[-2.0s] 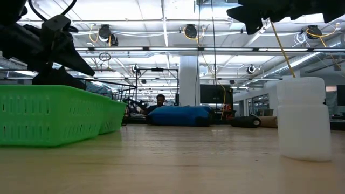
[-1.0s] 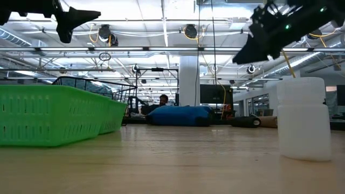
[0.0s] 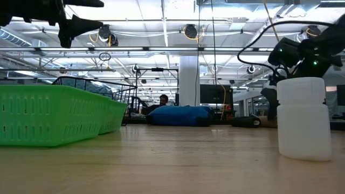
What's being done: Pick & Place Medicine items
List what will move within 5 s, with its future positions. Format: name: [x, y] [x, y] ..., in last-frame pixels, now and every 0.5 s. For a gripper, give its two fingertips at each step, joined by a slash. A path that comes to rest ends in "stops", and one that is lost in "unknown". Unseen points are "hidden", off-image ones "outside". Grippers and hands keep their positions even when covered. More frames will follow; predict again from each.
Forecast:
tan bandage roll: [271, 122] [271, 122] [270, 121] [255, 105] [232, 79] [224, 61] [219, 48] [212, 45] [201, 50] [199, 48] [199, 48]
robot's left gripper: [105, 22]/[104, 3] [106, 25]/[106, 7] [106, 26]/[106, 8] [106, 26]/[106, 7] [106, 27]/[107, 9] [106, 28]/[107, 9] [123, 20]/outside outside [194, 17]/outside [198, 50]/[204, 29] [197, 58]/[203, 39]
robot's right gripper: [270, 114]/[283, 115] [267, 117]/[277, 118] [269, 118]/[275, 118] [259, 105]/[260, 105] [239, 79]/[240, 79] [237, 60]/[236, 61] [238, 48]/[237, 48] [231, 51]/[229, 51] [221, 52]/[218, 52] stops

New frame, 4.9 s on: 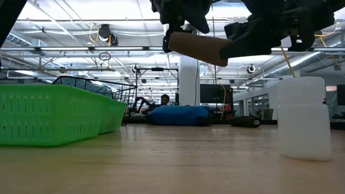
tan bandage roll: [199, 48] [197, 48] [171, 19] [110, 58] [97, 87] hidden hidden hidden hidden hidden hidden
robot's left gripper: [199, 55]/[205, 36] [198, 62]/[200, 55] [176, 26]/[176, 23] [107, 67]/[106, 66] [92, 106]/[90, 107] [93, 107]/[90, 107] [92, 107]/[86, 108] [102, 85]/[97, 83] outside [117, 15]/[111, 4] [114, 26]/[111, 17]
robot's right gripper: [221, 53]/[219, 53] [220, 51]/[217, 51] [236, 32]/[229, 38] [241, 28]/[235, 34] [241, 28]/[235, 34] [241, 28]/[235, 34] [241, 28]/[235, 34] [241, 28]/[235, 34] [243, 34]/[237, 41] [234, 39]/[234, 44] [234, 63]/[237, 65]

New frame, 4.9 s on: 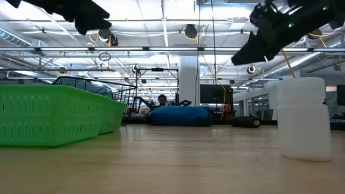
black bandage roll: [245, 122] [245, 122] [245, 122] [245, 122] [245, 122] [245, 122] [245, 122] [245, 122] [245, 122] [244, 122] [237, 121]
robot's right gripper: [234, 59]/[237, 61] [240, 58]/[243, 62] [251, 39]/[252, 45] [260, 38]/[258, 45] [263, 49]/[259, 56] [256, 32]/[257, 36] [247, 38]/[252, 41] [228, 53]/[238, 52] [238, 104]/[247, 103] [233, 114]/[240, 115] [226, 101]/[228, 102]

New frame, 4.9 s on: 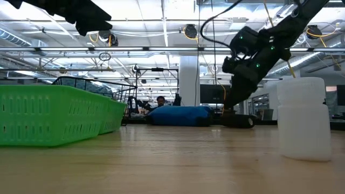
black bandage roll: [238, 121] [234, 122] [231, 122] [230, 122] [226, 117] [218, 96] [216, 70] [215, 44] [215, 35] stops
robot's left gripper: [114, 27]/[112, 19] [114, 27]/[112, 19] [114, 27]/[112, 19] [114, 27]/[112, 19] [114, 27]/[112, 19] [115, 25]/[113, 16] [122, 1]/outside [171, 15]/outside [204, 20]/[207, 2] [202, 26]/[207, 10] [199, 30]/[206, 17]
robot's right gripper: [226, 102]/[227, 105] [226, 98]/[230, 98] [237, 113]/[241, 112] [241, 118]/[244, 117] [239, 115]/[241, 115] [230, 87]/[229, 87] [234, 54]/[232, 52] [231, 40]/[229, 39] [232, 43]/[231, 40] [232, 41]/[231, 39] [231, 38]/[231, 36]

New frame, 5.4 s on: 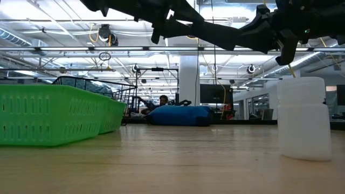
black bandage roll: [215, 35] [215, 29] [216, 25] [210, 15] [202, 7] [202, 4] [204, 3] [206, 6] [203, 16] [199, 25] [198, 28]
robot's left gripper: [196, 32]/[203, 22] [202, 30]/[206, 13] [204, 22]/[205, 17] [197, 1]/outside [185, 5]/[186, 3] outside outside outside [180, 26]/[182, 14] [179, 23]/[181, 13] [199, 33]/[201, 24]
robot's right gripper: [231, 37]/[230, 35] [231, 33]/[230, 31] [231, 32]/[231, 30] [233, 28]/[233, 31] [233, 17]/[233, 26] [217, 2]/[214, 11] [210, 0]/[208, 6] [210, 5]/[209, 8] [211, 18]/[211, 19] [209, 29]/[208, 29] [210, 32]/[209, 32]

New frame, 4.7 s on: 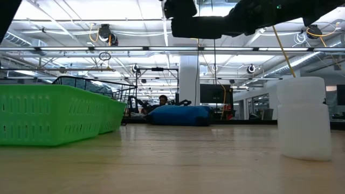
black bandage roll: [197, 27] [198, 28] [183, 22] [139, 23] [82, 74] [78, 90] [81, 91] hidden hidden hidden hidden
robot's left gripper: [193, 25]/[194, 15] [199, 38]/[201, 29] [199, 34]/[199, 32] [140, 21]/[139, 19] [87, 85]/[84, 84] [81, 100]/[77, 99] [89, 100]/[80, 99] [90, 80]/[81, 76] outside outside outside
robot's right gripper: [209, 29]/[208, 30] [210, 29]/[209, 30] [210, 30]/[209, 31] [233, 28]/[229, 33] [233, 29]/[229, 34] [233, 29]/[228, 34] [233, 29]/[228, 34] [233, 29]/[229, 34] outside outside outside

